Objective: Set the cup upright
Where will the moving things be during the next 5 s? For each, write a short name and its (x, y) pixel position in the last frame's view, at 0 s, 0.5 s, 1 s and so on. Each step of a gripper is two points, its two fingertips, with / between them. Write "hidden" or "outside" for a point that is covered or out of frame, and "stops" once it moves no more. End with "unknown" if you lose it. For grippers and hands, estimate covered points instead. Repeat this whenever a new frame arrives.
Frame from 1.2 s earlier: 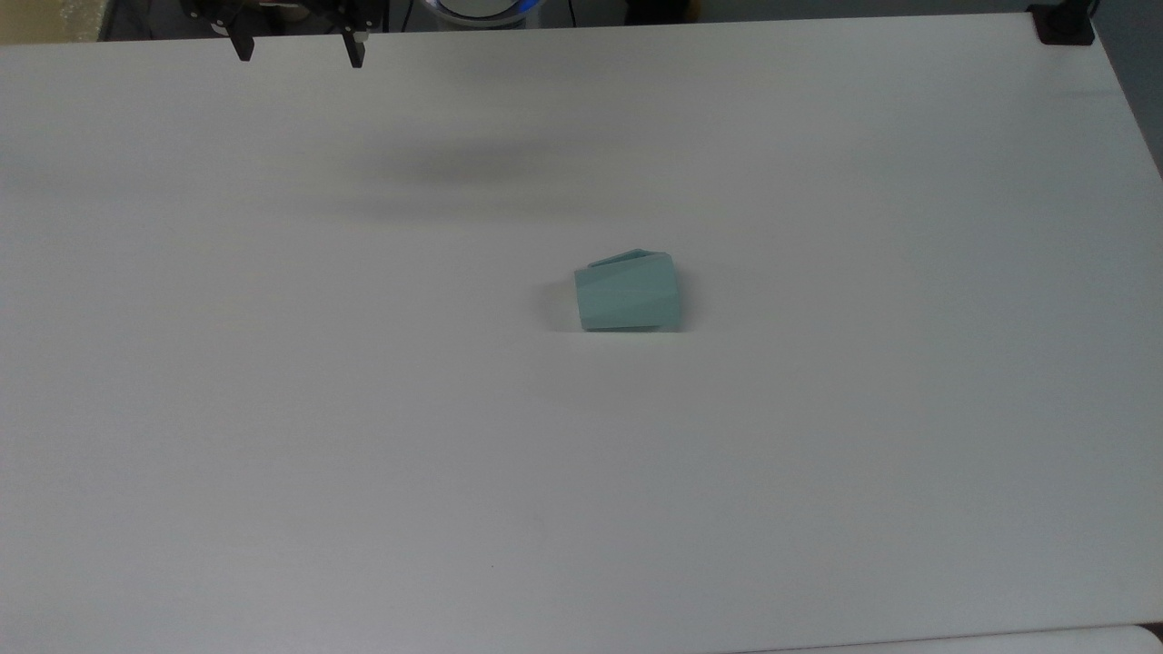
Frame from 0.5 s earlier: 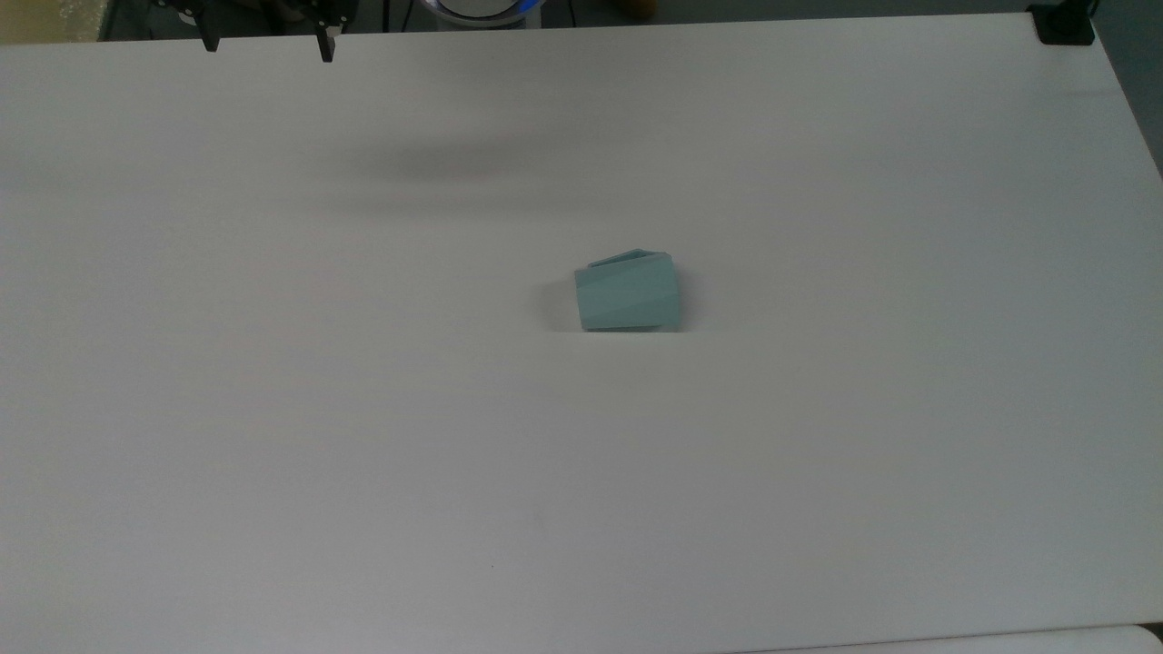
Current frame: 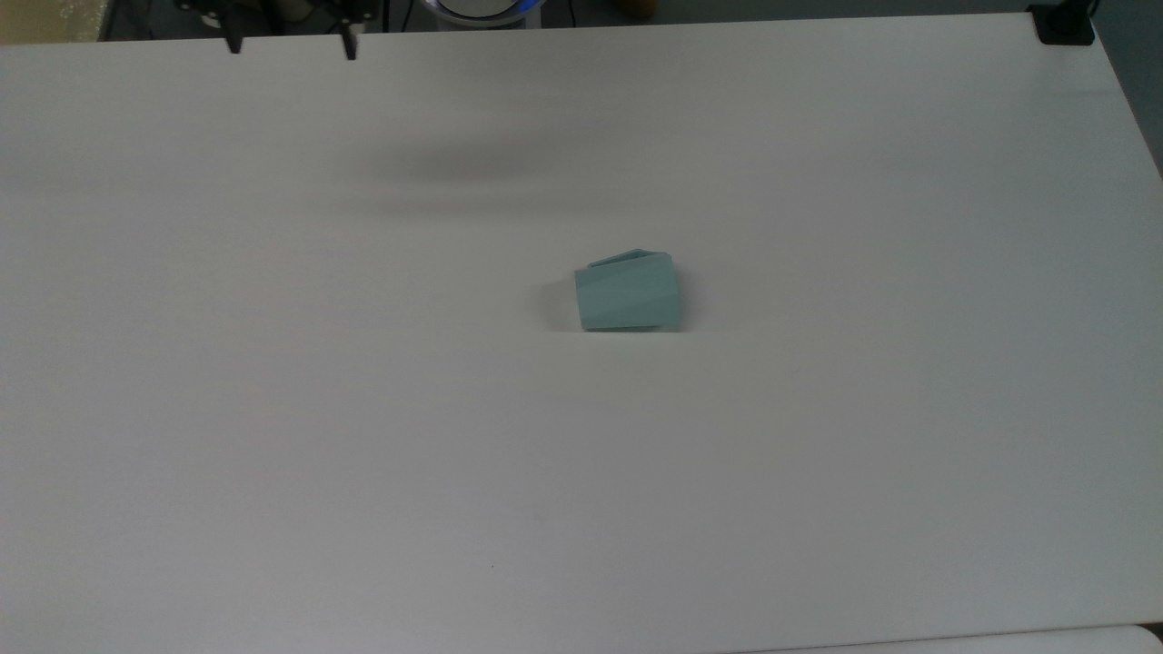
black two-finger gripper: (234, 51)/(351, 58) (408, 56)/(528, 62) (566, 130)/(668, 152) (647, 176)/(719, 211) (675, 208)/(727, 246) (663, 251)/(707, 283) (644, 274)/(681, 304) (631, 282)/(653, 303) (627, 287)/(639, 299) (624, 283)/(635, 294) (607, 277)/(619, 286)

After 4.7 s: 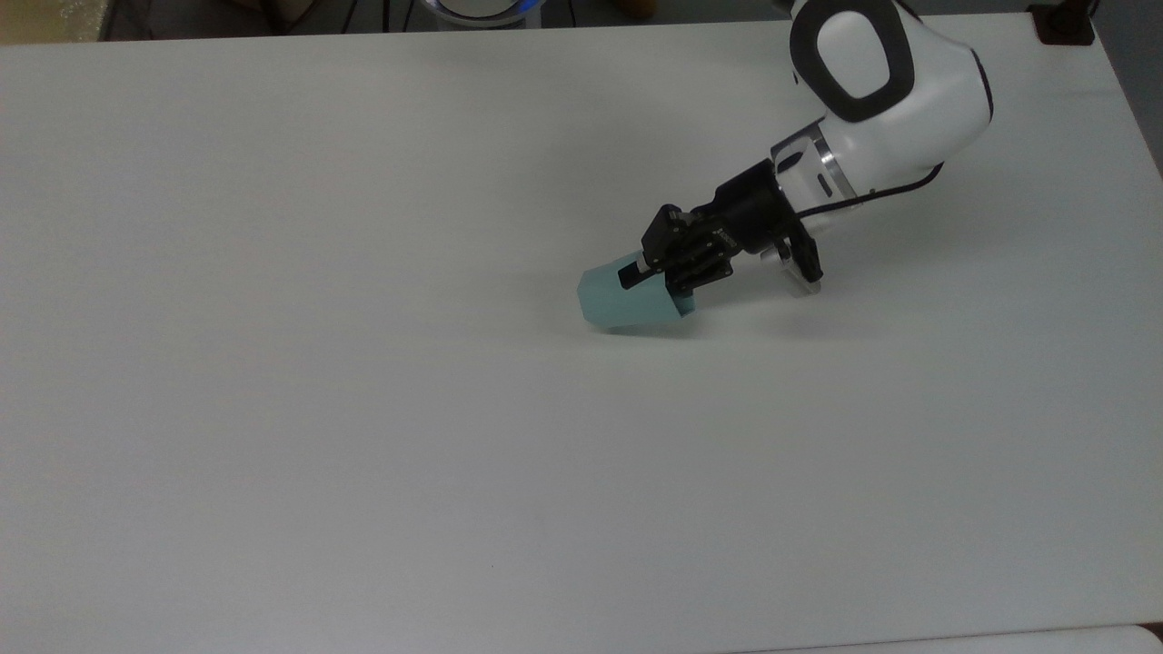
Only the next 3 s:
teal hexagonal cup: (636, 289) (624, 285) (508, 213) (445, 231) (456, 239) (464, 245) (465, 247)
black two-finger gripper: (622, 280)/(632, 291) (595, 274)/(608, 281) (475, 216)/(486, 216) (409, 231)/(420, 231) (421, 240)/(432, 240) (410, 240)/(456, 247) (357, 142)/(451, 154)

